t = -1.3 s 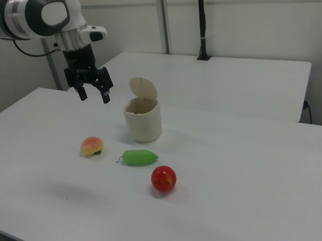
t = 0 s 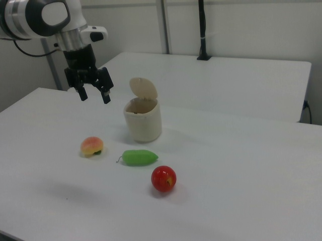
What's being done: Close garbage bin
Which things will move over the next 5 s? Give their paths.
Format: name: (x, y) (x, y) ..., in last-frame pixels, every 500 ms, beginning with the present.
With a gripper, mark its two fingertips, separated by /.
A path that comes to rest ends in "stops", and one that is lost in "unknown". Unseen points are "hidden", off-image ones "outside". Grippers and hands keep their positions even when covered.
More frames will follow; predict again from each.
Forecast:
cream garbage bin lid: (143, 89) (143, 89) (143, 89) (143, 89) (143, 89) (143, 89) (143, 90) (142, 91) (142, 98) (142, 104) (142, 105)
gripper: (109, 102)/(88, 100) (105, 105)/(94, 104) (99, 106)/(99, 106) (113, 99)/(113, 99) (132, 85)/(132, 85) (141, 73)/(140, 73) (144, 70)/(144, 70) (145, 76)/(145, 76) (143, 95)/(143, 95) (140, 107)/(140, 107) (140, 110)/(140, 110)

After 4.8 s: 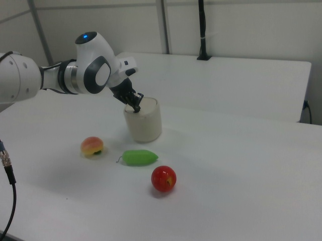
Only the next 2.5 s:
gripper: (140, 110)/(140, 110) (140, 110)/(140, 110) (133, 106)/(132, 106) (110, 108)/(110, 108) (100, 107)/(97, 107) (109, 105)/(90, 103)

